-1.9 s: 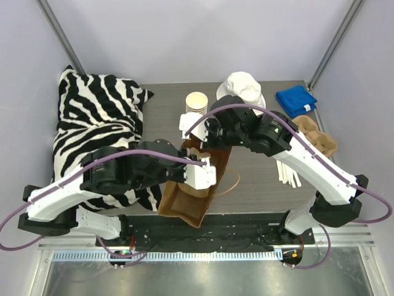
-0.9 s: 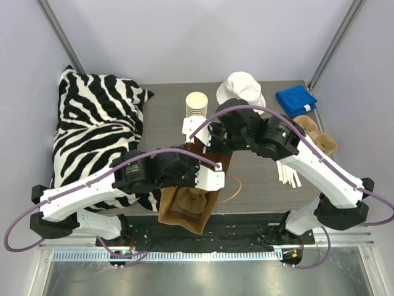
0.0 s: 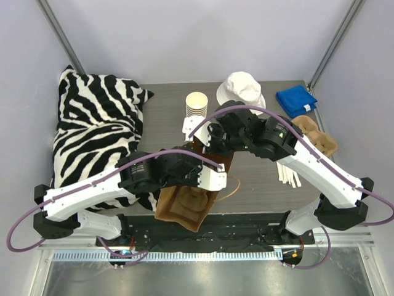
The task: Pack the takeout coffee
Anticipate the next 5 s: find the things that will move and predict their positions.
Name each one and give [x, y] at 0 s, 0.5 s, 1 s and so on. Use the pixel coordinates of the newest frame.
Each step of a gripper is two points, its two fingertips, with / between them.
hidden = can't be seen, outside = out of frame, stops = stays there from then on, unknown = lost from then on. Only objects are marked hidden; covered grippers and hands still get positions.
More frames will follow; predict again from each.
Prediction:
brown paper bag: [193, 185] [194, 183] [195, 180] [196, 180] [197, 178] [196, 177] [195, 176] [195, 175] [197, 174] [201, 172] [215, 169]
brown pulp cup carrier: [194, 192] [194, 192] [195, 192] [195, 192] [196, 192] [196, 190] [195, 188] [196, 185] [197, 185] [201, 184] [212, 180]
robot's left gripper: [196, 167]/[196, 168] [196, 166]/[196, 167] [197, 164]/[197, 164] [198, 167]/[198, 167] [198, 167]/[198, 168] [199, 163]/[199, 165] [199, 157]/[199, 168] [198, 146]/[198, 163] [193, 148]/[192, 169] [154, 103]/[170, 123] [156, 104]/[175, 113]
robot's right gripper: [208, 146]/[208, 146] [209, 146]/[209, 146] [210, 144]/[210, 144] [211, 142]/[211, 142] [214, 139]/[214, 139] [217, 136]/[217, 136] [215, 136]/[215, 136] [219, 138]/[219, 138] [223, 135]/[223, 135] [229, 134]/[229, 134] [246, 134]/[246, 134]

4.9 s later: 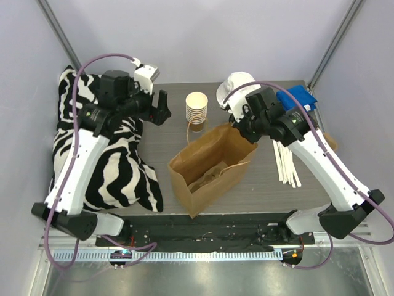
brown paper bag: [211, 169] [234, 167] [257, 166] [269, 169] [276, 173] [273, 172] [272, 171] [272, 170] [266, 168] [256, 165] [248, 166]
brown pulp cup carrier: [208, 181] [229, 179] [251, 178] [266, 182] [272, 185] [271, 185] [269, 184] [269, 184] [262, 181] [250, 177] [243, 174]
brown coffee cup with black lid: hidden hidden [239, 124] [239, 124] [239, 124] [238, 124] [235, 121] [234, 120] [225, 130] [209, 149] [193, 158]
black plastic lid: hidden hidden [260, 127] [260, 127] [260, 127] [260, 127] [260, 127] [260, 127] [260, 127] [257, 125] [228, 123]
robot's left gripper: [152, 104]/[171, 113] [197, 103]/[212, 114] [222, 104]/[236, 116] [229, 112]/[244, 124] [230, 109]/[245, 122] [231, 112]/[246, 125] [233, 113]/[245, 126] [232, 113]/[244, 124] [231, 107]/[242, 121] [204, 139]/[215, 150] [184, 143]/[195, 154]
robot's right gripper: [243, 134]/[243, 134] [272, 146]/[272, 146] [300, 148]/[300, 148] [317, 159]/[317, 159] [329, 164]/[329, 164] [325, 162]/[325, 162] [324, 160]/[324, 160] [323, 158]/[323, 158] [316, 152]/[316, 152] [295, 138]/[295, 138] [272, 125]/[272, 125]

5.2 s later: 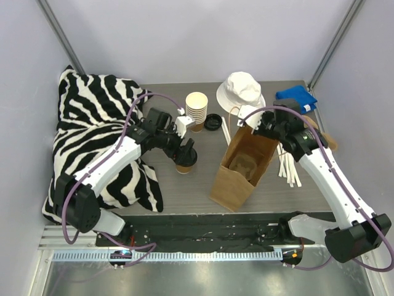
brown paper bag: [244, 167] [244, 163] [242, 165] [239, 168] [227, 172] [221, 166] [221, 165] stops
brown pulp cup carrier: [240, 173] [238, 171] [234, 174] [230, 177] [219, 180] [215, 175] stops
brown coffee cup with black lid: [185, 160] [183, 163] [179, 160] [175, 157] [171, 156] [166, 154] stops
small bunch of white wrapped straws: [229, 141] [224, 141] [223, 143] [223, 146] hidden hidden hidden hidden hidden hidden hidden
robot's left gripper: [181, 149]/[192, 161] [179, 153]/[189, 165] [176, 150]/[187, 161] [168, 146]/[180, 156] [165, 147]/[178, 156] [160, 145]/[173, 153] stops
robot's right gripper: [263, 123]/[263, 123] [252, 118]/[252, 118] [261, 127]/[261, 127] [243, 122]/[243, 122] [214, 123]/[214, 123] [198, 118]/[199, 116] [198, 119]/[208, 101] [234, 81]/[257, 67] [251, 120]/[266, 117] [236, 134]/[248, 134] [225, 135]/[236, 135]

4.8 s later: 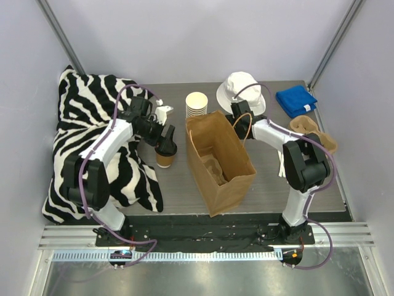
small bunch of white wrapped straws: hidden hidden hidden hidden [255, 152] [255, 152] [255, 152] [255, 153] [258, 154] [260, 155] [263, 156]
robot's left gripper: [161, 144]/[173, 151] [160, 146]/[172, 152] [159, 146]/[172, 152] [159, 145]/[172, 151] [159, 145]/[171, 152] [157, 146]/[169, 153] [156, 146]/[168, 153] [156, 146]/[168, 152] [156, 149]/[168, 156] [161, 147]/[172, 155] [163, 150]/[174, 160]
robot's right gripper: [228, 137]/[239, 137] [222, 135]/[234, 135] [223, 136]/[232, 136] [234, 144]/[239, 144] [243, 142]/[252, 142] [218, 132]/[226, 132] [220, 139]/[227, 138] [242, 145]/[242, 145] [266, 153]/[267, 153] [262, 146]/[271, 145] [260, 135]/[274, 133]

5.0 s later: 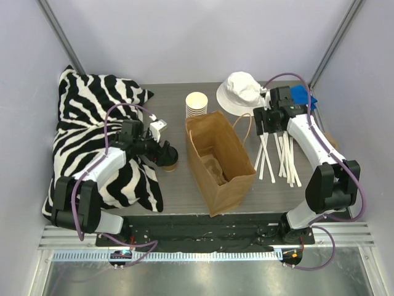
robot's left gripper: [163, 151]/[173, 160] [158, 147]/[170, 160] [154, 147]/[167, 159] [155, 148]/[168, 162] [157, 149]/[170, 163] [158, 150]/[170, 164] [159, 151]/[170, 164] [160, 151]/[170, 164] stops
robot's right gripper: [259, 133]/[275, 130] [254, 107]/[273, 100] [250, 102]/[269, 95] [250, 106]/[269, 99] [249, 108]/[268, 102] [249, 109]/[268, 102] [249, 108]/[268, 102] [237, 79]/[254, 69] [203, 99]/[211, 79] [207, 109]/[210, 87] [205, 120]/[205, 101]

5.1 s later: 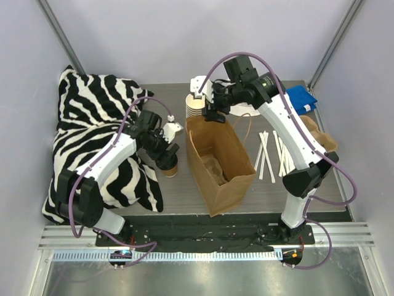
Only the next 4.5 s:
brown paper bag: [219, 163] [219, 158] [221, 152] [223, 156] [224, 160] [223, 157] stops
brown pulp cup carrier: [214, 174] [214, 170] [215, 164] [218, 169] [218, 175] stops
brown coffee cup with black lid: [167, 165] [169, 163] [169, 159] [169, 157] [169, 157] [171, 156] [187, 137] [203, 118] [218, 102] [220, 122]
robot's left gripper: [161, 154]/[170, 165] [161, 152]/[171, 163] [160, 150]/[170, 161] [160, 147]/[171, 158] [160, 148]/[171, 159] [160, 148]/[171, 159] [159, 125]/[172, 135] [164, 62]/[180, 75] [204, 94]/[213, 112] [210, 110]/[218, 131]
robot's right gripper: [205, 119]/[206, 101] [206, 110]/[206, 110] [216, 99]/[216, 99] [222, 116]/[223, 114] [224, 111]/[230, 99] [225, 115]/[225, 114] [227, 115]/[227, 115] [228, 115]/[228, 115] [228, 112]/[228, 112] [226, 111]/[226, 111]

